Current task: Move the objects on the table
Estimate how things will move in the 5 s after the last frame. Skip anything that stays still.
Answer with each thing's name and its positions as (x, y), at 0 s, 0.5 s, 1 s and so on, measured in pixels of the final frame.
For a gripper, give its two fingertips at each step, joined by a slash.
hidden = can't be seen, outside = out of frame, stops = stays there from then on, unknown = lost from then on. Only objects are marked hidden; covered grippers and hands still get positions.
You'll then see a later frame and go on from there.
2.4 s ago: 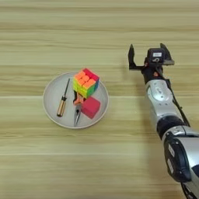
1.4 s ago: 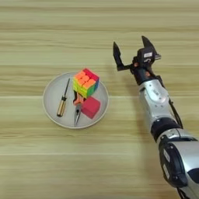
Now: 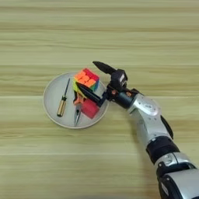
multicolored Rubik's cube: (86, 83) (86, 83) (86, 83) (87, 81) (96, 70) (110, 60) (114, 67) (115, 69) stops
robot gripper: (76, 82)/(93, 62) (74, 90)/(91, 70) (75, 90)/(91, 71) (78, 86)/(93, 71) (88, 73)/(103, 62) (101, 59)/(119, 54) (106, 66)/(123, 62) (106, 65)/(125, 60) (106, 61)/(127, 56) (105, 58)/(129, 52) (99, 52)/(123, 43)

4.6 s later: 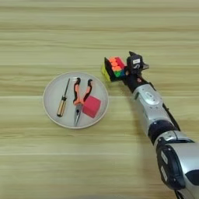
red cube: (92, 107) (92, 107) (92, 107) (92, 107) (92, 107) (92, 106) (92, 104) (93, 100) (95, 97) (118, 61) (129, 59)
robot gripper: (105, 57)/(129, 51) (97, 51)/(122, 41) (89, 56)/(113, 44) (73, 78)/(91, 58) (73, 96)/(87, 74) (74, 111)/(85, 87) (77, 112)/(87, 90) (80, 105)/(89, 88) (83, 98)/(91, 87) (107, 56)/(118, 50) (119, 53)/(131, 50)

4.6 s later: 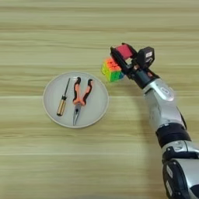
red cube: (123, 53) (131, 61) (139, 68) (143, 72) stops
robot gripper: (111, 47)/(123, 43) (121, 55)/(134, 51) (130, 62)/(144, 60) (135, 66)/(151, 65) (133, 66)/(152, 65) (130, 67)/(155, 65) (129, 62)/(158, 60) (130, 53)/(160, 51) (128, 41)/(157, 39) (118, 36)/(147, 31) (103, 44)/(129, 34)

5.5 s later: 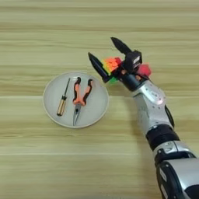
orange and black pliers: (81, 99) (81, 99) (81, 99) (81, 99) (81, 99) (81, 99) (79, 99) (78, 99) (76, 98) (75, 97) (75, 95)
gold-handled screwdriver: (63, 98) (63, 98) (63, 98) (63, 98) (63, 98) (63, 98) (62, 98) (60, 99) (60, 101) (61, 104) (62, 105)
robot gripper: (89, 52)/(111, 37) (73, 80)/(90, 62) (68, 89)/(85, 72) (69, 92)/(87, 76) (72, 98)/(89, 81) (74, 104)/(92, 84) (71, 105)/(89, 85) (66, 106)/(84, 86) (63, 106)/(79, 87) (65, 101)/(78, 89) (67, 98)/(77, 89)

